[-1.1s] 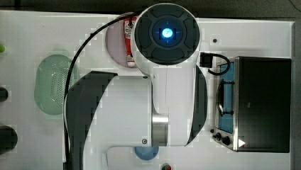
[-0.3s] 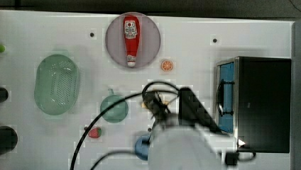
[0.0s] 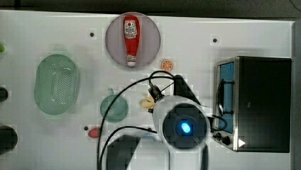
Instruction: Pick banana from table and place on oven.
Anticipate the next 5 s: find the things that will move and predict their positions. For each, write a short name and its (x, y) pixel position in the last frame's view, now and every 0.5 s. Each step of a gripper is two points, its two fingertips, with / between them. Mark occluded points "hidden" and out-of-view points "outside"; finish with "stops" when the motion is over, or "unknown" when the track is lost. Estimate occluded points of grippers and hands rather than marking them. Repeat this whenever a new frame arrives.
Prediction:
peeled yellow banana: (154, 102) (154, 102) hidden hidden hidden hidden hidden (228, 77) hidden hidden hidden
gripper: (173, 119)/(158, 96) (162, 120)/(149, 103) (159, 112)/(147, 96) (158, 113)/(147, 99) (153, 105)/(148, 99) (153, 105)/(147, 98) (164, 83)/(156, 72) (238, 94)/(230, 82) (273, 111)/(265, 102) (280, 115)/(262, 98) (262, 100)/(241, 84)

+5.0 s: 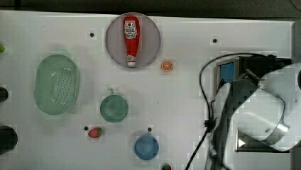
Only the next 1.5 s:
gripper: (265, 102)/(244, 85) (210, 98)/(189, 74) (169, 110)/(148, 80) (177, 130)/(160, 100)

